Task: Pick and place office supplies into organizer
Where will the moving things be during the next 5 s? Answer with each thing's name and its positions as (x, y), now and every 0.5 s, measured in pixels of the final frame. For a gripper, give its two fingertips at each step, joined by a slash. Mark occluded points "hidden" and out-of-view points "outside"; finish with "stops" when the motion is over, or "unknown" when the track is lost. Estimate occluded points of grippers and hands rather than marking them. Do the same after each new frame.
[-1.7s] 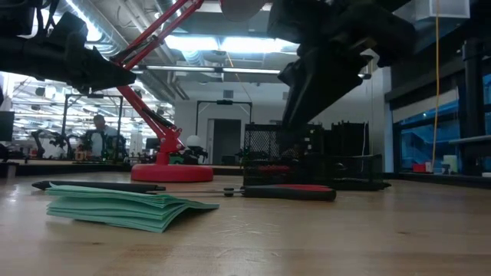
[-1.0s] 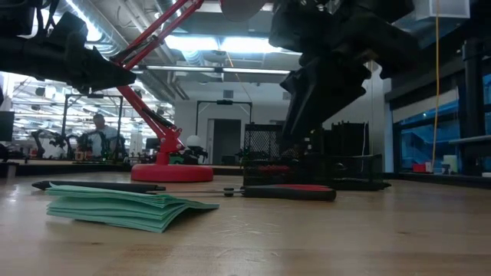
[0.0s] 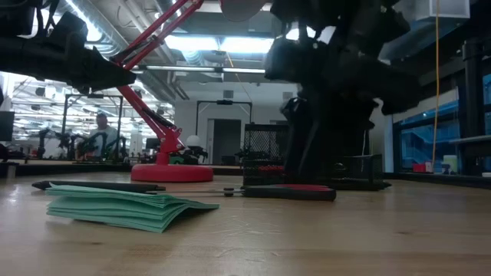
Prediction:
red and black scissors: (259, 192) (259, 192) (258, 192) (257, 192) (257, 192) (257, 193) (261, 188) (263, 175) (272, 148) (281, 102) (285, 79)
robot's right gripper: (301, 180)/(286, 176) (304, 186)/(291, 179) (310, 218)/(297, 208) (309, 217)/(299, 210) (306, 216)/(300, 211) (305, 214)/(300, 210) (297, 189)/(292, 185) (303, 186)/(298, 182) (305, 148)/(300, 144) (310, 97)/(305, 93) (313, 72)/(309, 68)

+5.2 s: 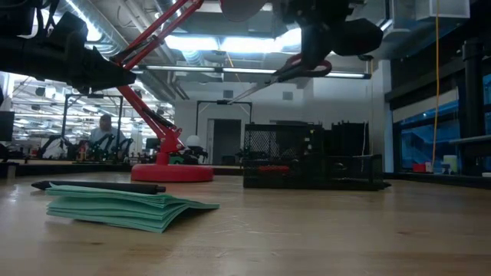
red and black scissors: (287, 77) (295, 79) (322, 81) (302, 97) (298, 106) (293, 114) (290, 123) stops
robot's right gripper: (311, 73)/(307, 68) (311, 70)/(307, 65) (338, 79)/(333, 74) (317, 94)/(312, 89) (315, 97)/(310, 93) (308, 102)/(303, 97) (305, 110)/(299, 105) (304, 114)/(298, 109) (306, 119)/(298, 112) stops

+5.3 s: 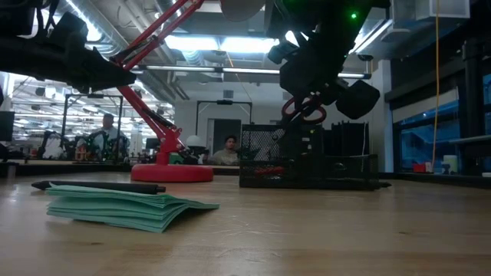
robot's right gripper: (307, 119)/(298, 112) (309, 119)/(295, 108) (309, 114)/(292, 100) (295, 97)/(279, 81) (294, 55)/(284, 46) (327, 16)/(320, 19) (355, 52)/(365, 52) (351, 116)/(364, 116) (348, 142)/(362, 141) (348, 165)/(363, 162) (339, 183)/(355, 181)

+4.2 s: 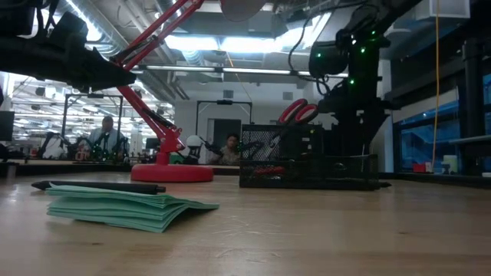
black pen: (361, 184) (361, 184) (361, 184) (362, 184) (365, 183) (368, 183) (370, 180) (361, 163) (338, 129) (319, 75) (299, 56)
robot's right gripper: (347, 149)/(362, 147) (344, 176)/(360, 173) (340, 186)/(355, 184) (340, 187)/(351, 186) (340, 187)/(346, 186) (341, 187)/(344, 186) (341, 186)/(344, 186) (336, 173)/(338, 173) (315, 136)/(318, 136) (301, 58)/(303, 60) (283, 31)/(284, 34)

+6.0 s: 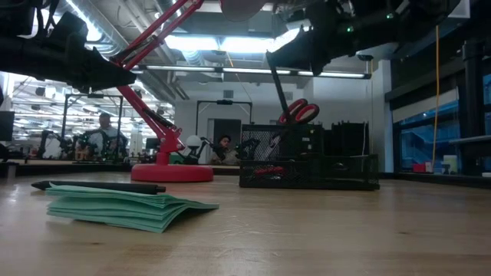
red and black scissors: (287, 130) (287, 130) (284, 132) (284, 132) (281, 132) (278, 131) (281, 130) (281, 130) (280, 130) (278, 130) (260, 133)
black pen: (280, 91) (275, 113) (269, 136) (266, 139) (262, 145) (260, 148) (260, 148) (260, 148) (260, 148) (260, 148) (244, 141)
black mesh organizer: (305, 163) (305, 163) (305, 160) (304, 160) (301, 161) (298, 163) (298, 163) (298, 163) (298, 163) (298, 163) (279, 157)
robot's right gripper: (266, 62)/(267, 64) (260, 93)/(261, 94) (253, 120)/(254, 120) (253, 118)/(254, 119) (251, 116)/(253, 117) (239, 97)/(241, 98) (272, 61)/(272, 65) (293, 76)/(295, 79) (288, 100)/(291, 103) (295, 143)/(300, 146) (290, 154)/(296, 158)

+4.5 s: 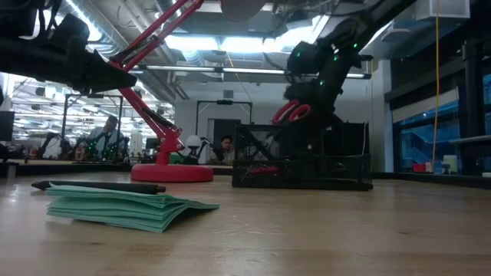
red and black scissors: (278, 130) (260, 133) (256, 132) (253, 130) (249, 128) stops
black pen: (260, 148) (244, 141) (240, 143) (234, 143) (228, 142) stops
black mesh organizer: (298, 163) (279, 157) (277, 158) (273, 161) (269, 162) stops
robot's right gripper: (295, 143)/(300, 146) (290, 154)/(296, 158) (287, 153)/(293, 157) (283, 151)/(289, 156) (281, 151)/(287, 156) (282, 128)/(287, 133) (284, 119)/(287, 123) (284, 118)/(288, 124) (286, 124)/(290, 128) (286, 150)/(290, 152) (281, 166)/(284, 166)

